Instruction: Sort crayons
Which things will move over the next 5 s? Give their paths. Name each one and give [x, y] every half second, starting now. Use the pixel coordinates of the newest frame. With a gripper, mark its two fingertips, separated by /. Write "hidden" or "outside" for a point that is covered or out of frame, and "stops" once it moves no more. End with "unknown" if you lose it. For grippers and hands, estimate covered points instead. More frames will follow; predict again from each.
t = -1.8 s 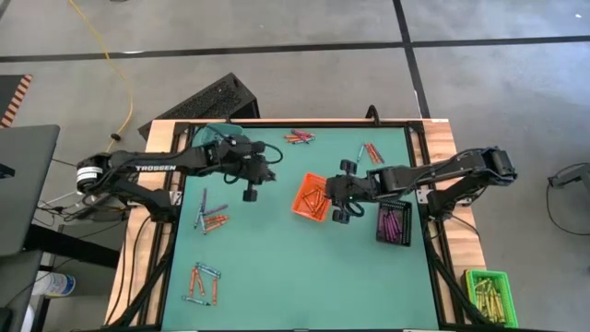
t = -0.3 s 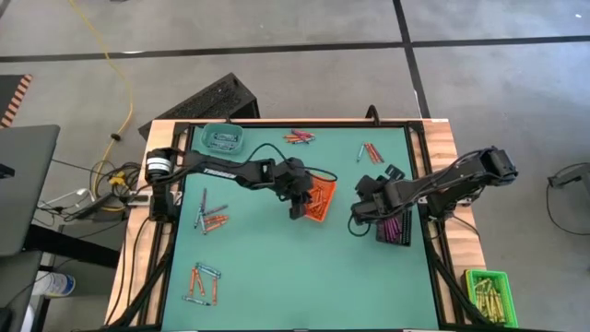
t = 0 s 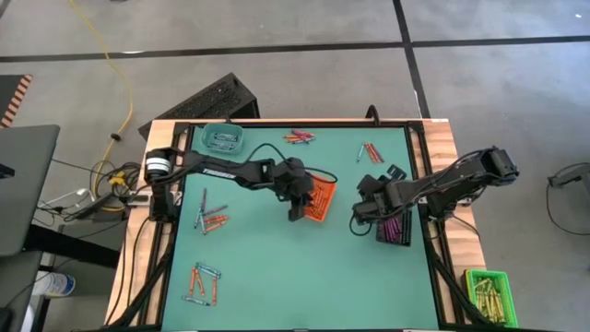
light blue crayon: [360, 153] [360, 153] hidden hidden hidden hidden hidden hidden hidden [333, 160] [329, 170]
robot's left gripper: [313, 201]/[314, 205] [312, 223]/[310, 228] [303, 244]/[300, 249] [297, 241]/[295, 246] [288, 238]/[286, 243] [285, 236]/[282, 241] [288, 236]/[286, 241] [287, 237]/[285, 243] [291, 235]/[289, 241] [300, 215]/[299, 221] [309, 197]/[309, 203]
robot's right gripper: [372, 186]/[377, 180] [373, 179]/[378, 173] [364, 160]/[370, 155] [358, 155]/[364, 151] [353, 159]/[359, 156] [352, 160]/[358, 156] [345, 151]/[350, 146] [347, 158]/[351, 154] [350, 158]/[350, 158] [341, 156]/[342, 156] [328, 177]/[328, 177]

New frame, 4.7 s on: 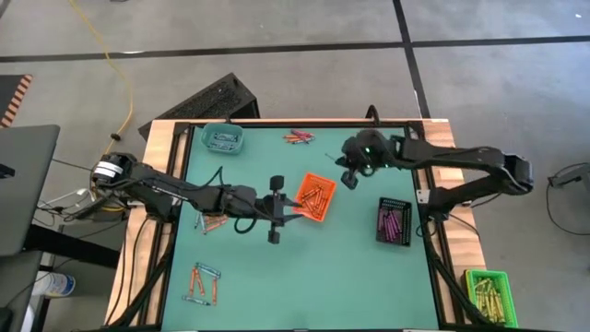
light blue crayon: [333, 160] [326, 178] [319, 196] [312, 202] [313, 201] [312, 202] [309, 205] stops
robot's left gripper: [305, 207]/[305, 214] [309, 193]/[310, 200] [310, 193]/[310, 200] [310, 197]/[310, 204] [310, 199]/[310, 203] [310, 201]/[310, 205] [310, 201]/[309, 206] [310, 205]/[310, 208] stops
robot's right gripper: [336, 161]/[336, 161] [325, 187]/[325, 187] [322, 199]/[322, 199] [312, 204]/[312, 204] [313, 202]/[313, 202] [313, 202]/[313, 202] [310, 205]/[310, 205] [310, 205]/[310, 205] [310, 206]/[310, 206] [311, 207]/[311, 206] [313, 206]/[314, 197]

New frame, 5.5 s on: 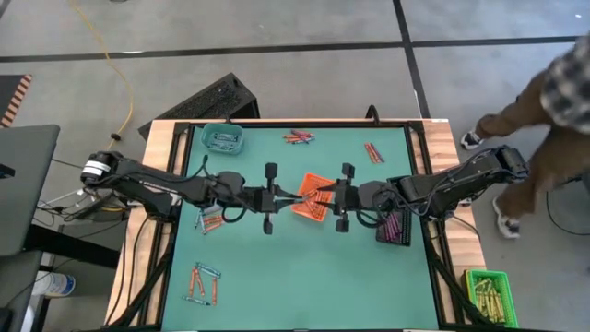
light blue crayon: [303, 198] [297, 197] [292, 195] [280, 233] [268, 272] [261, 294] [261, 265] [259, 218] [268, 205] [274, 204] hidden
robot's left gripper: [301, 199]/[301, 199] [299, 197]/[299, 197] [296, 193]/[296, 193] [261, 242]/[257, 249] [246, 254]/[242, 260] [247, 256]/[246, 256] [253, 238]/[253, 238] [249, 187]/[249, 187] [259, 189]/[256, 194] [273, 198]/[269, 204] [273, 201]/[272, 203]
robot's right gripper: [315, 202]/[317, 190] [315, 202]/[317, 191] [317, 203]/[319, 192] [321, 209]/[322, 198] [321, 209]/[322, 199] [321, 211]/[322, 200] [322, 211]/[323, 200] [326, 216]/[327, 205] [323, 221]/[324, 210] stops

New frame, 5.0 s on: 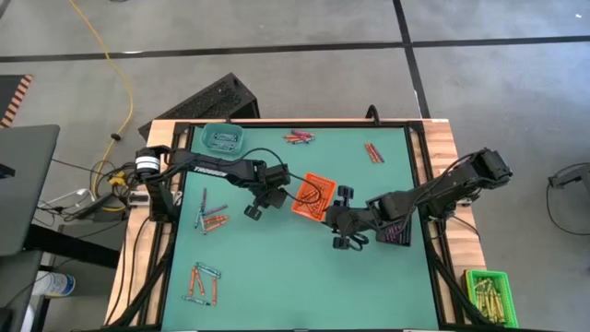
robot's left gripper: [273, 201]/[272, 203] [268, 197]/[268, 197] [259, 180]/[259, 180] [272, 189]/[268, 196] [272, 195]/[269, 200] [269, 198]/[269, 198] [263, 187]/[263, 187] [247, 164]/[247, 164] [229, 137]/[229, 137] [228, 129]/[228, 131] [227, 125]/[228, 133]

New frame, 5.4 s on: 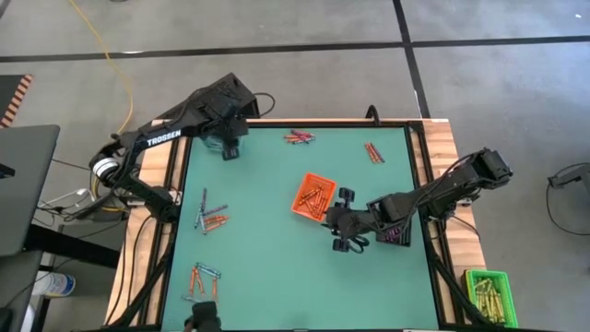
orange crayon: [371, 153] [371, 153] [371, 153] [371, 153] [371, 153] [371, 153] [371, 153] [371, 153] hidden [343, 162] [325, 177]
robot's left gripper: [237, 132]/[238, 140] [266, 163]/[266, 171] [285, 208]/[282, 217] [288, 245]/[283, 253] [285, 248]/[282, 257] stops
robot's right gripper: [322, 224]/[323, 214] [322, 222]/[323, 212] [321, 216]/[323, 206] [338, 187]/[342, 179] [360, 165]/[366, 159] [365, 154]/[372, 149] [365, 158]/[371, 154] [363, 159]/[365, 158] [360, 161]/[360, 161] [348, 164]/[348, 164] [323, 179]/[323, 179]

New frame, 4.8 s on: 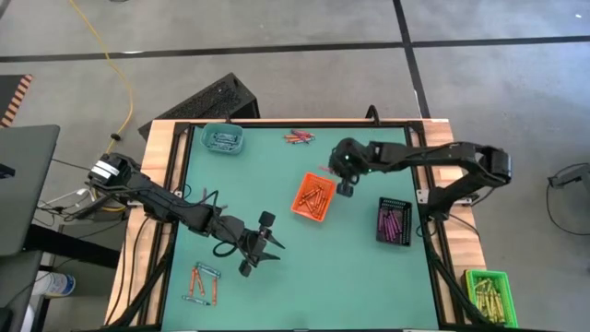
orange crayon: [328, 170] [319, 189] [317, 191] [314, 193] stops
robot's right gripper: [332, 172]/[332, 172] [319, 186]/[319, 186] [318, 189]/[318, 189] [318, 192]/[317, 188] [321, 184]/[320, 178] [361, 171]/[364, 166] [370, 156]/[375, 152] [371, 151]/[375, 148] [372, 157]/[377, 155] [371, 158]/[375, 156] [372, 163]/[375, 161]

